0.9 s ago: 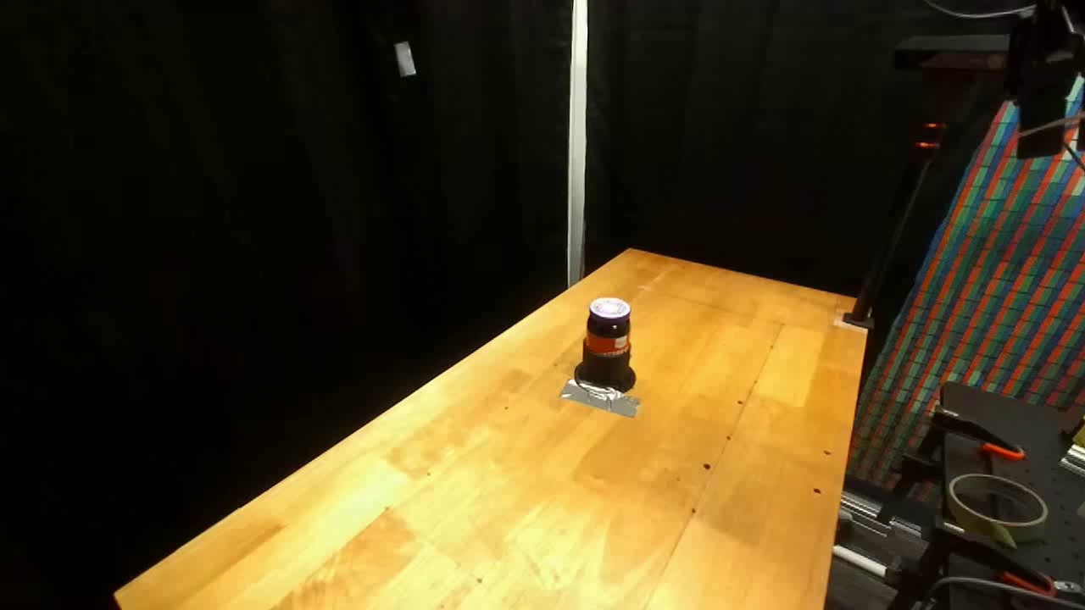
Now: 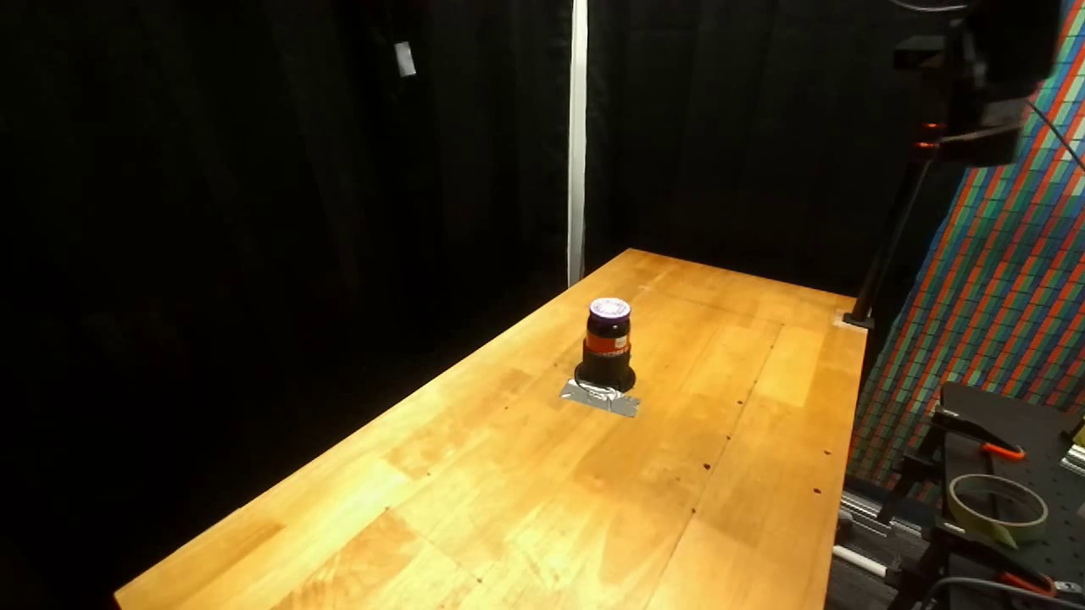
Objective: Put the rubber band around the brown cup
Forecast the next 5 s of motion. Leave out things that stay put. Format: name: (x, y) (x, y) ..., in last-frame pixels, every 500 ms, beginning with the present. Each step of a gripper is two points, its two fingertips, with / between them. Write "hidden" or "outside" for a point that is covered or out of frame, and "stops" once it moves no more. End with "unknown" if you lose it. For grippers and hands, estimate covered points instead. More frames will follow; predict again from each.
rubber band: (980, 134) (726, 189) (617, 232) (600, 273) (593, 300) (598, 313) (608, 318) (618, 316) (622, 324) stops
gripper: (955, 156)/(984, 162) (720, 192)/(690, 214) (634, 231)/(599, 250) (617, 265)/(582, 285) (609, 292)/(576, 312) (613, 304)/(580, 325) (623, 311)/(589, 331) (641, 311)/(604, 326) (652, 330)/(616, 344) (638, 333)/(604, 348) (638, 337)/(607, 358)

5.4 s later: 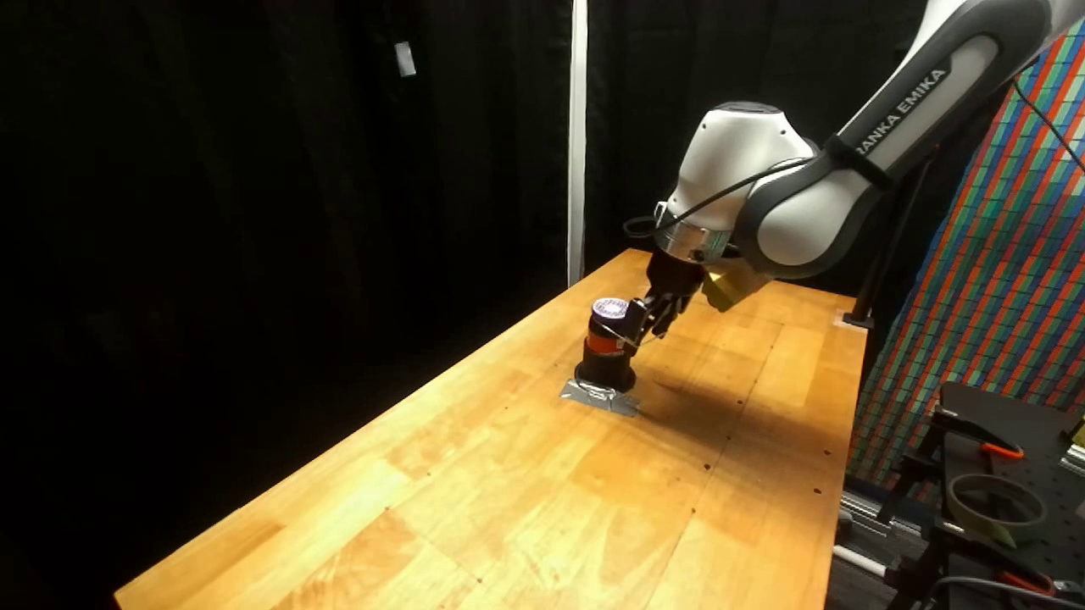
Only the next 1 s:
gripper: (656, 336)/(628, 353) (649, 338)/(641, 343) (645, 324)/(645, 324)

